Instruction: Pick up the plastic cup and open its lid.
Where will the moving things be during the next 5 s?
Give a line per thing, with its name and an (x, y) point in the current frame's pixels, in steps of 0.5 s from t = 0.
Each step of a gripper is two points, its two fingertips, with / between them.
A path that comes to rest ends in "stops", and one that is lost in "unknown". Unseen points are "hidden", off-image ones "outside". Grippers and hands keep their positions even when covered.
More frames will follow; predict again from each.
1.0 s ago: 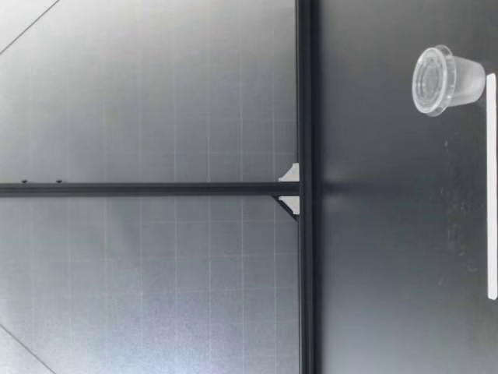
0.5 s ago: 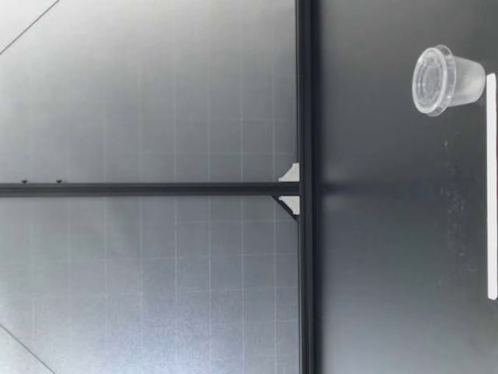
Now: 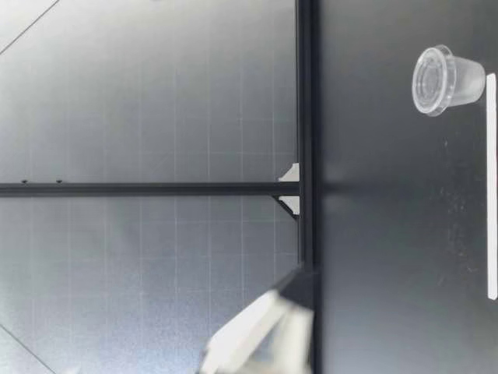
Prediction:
clear plastic cup with lid: (447, 81) (447, 81) (447, 81) (447, 81) (442, 86) (448, 87) (449, 96) (451, 98) (310, 168) (248, 182) (185, 197)
robot's left gripper: (290, 287)/(290, 287) (357, 214)/(379, 218) (401, 167)/(443, 165) (419, 130)/(464, 123) (425, 121)/(470, 111) (424, 104)/(469, 92) (435, 99)/(475, 86) (446, 104)/(471, 97) (324, 167)/(337, 165) (198, 211)/(194, 216) (184, 203)/(176, 208)
robot's right gripper: outside (239, 16)/(239, 16) (327, 55)/(327, 55) (363, 55)/(363, 55) (400, 49)/(400, 49) (421, 53)/(421, 53) (424, 60)/(424, 60) (395, 54)/(395, 54) (126, 75)/(126, 75) (126, 112)/(82, 129) (168, 138)/(97, 146)

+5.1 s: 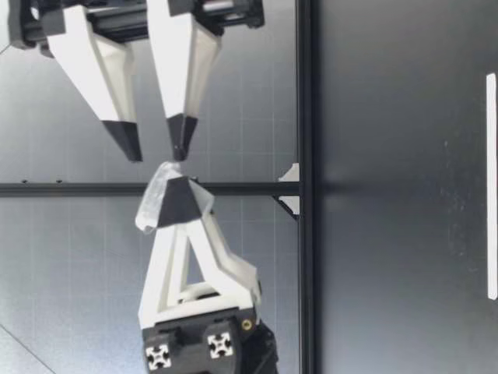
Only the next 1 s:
clear plastic cup with lid: (173, 200) (167, 200) (162, 200)
robot's right gripper: (171, 141)/(99, 147) (190, 145)/(118, 152) (171, 147)/(101, 150)

